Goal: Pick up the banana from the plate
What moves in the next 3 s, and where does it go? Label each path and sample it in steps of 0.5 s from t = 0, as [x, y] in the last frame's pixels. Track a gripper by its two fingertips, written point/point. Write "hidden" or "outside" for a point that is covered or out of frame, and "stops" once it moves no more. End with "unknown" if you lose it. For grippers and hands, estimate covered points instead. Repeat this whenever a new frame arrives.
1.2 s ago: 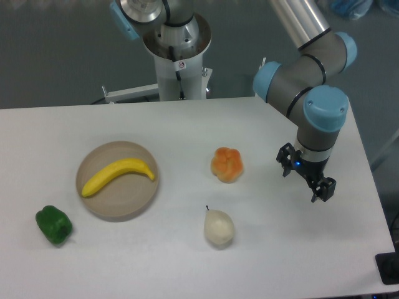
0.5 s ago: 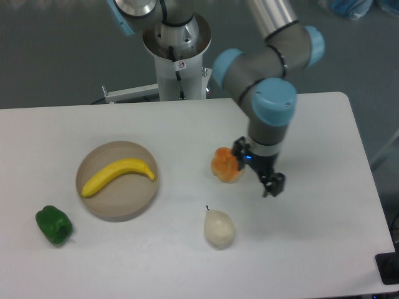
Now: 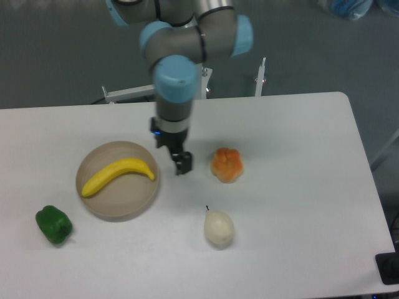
yellow banana: [117, 172] [117, 172] [117, 172] [117, 171] [118, 169] [175, 181] [247, 193]
gripper: [184, 170]/[165, 145] [123, 173]/[111, 147] [117, 177]/[104, 151] [108, 169]/[108, 168] [109, 170]/[109, 170] [159, 183]/[159, 183] [235, 196]/[235, 196]

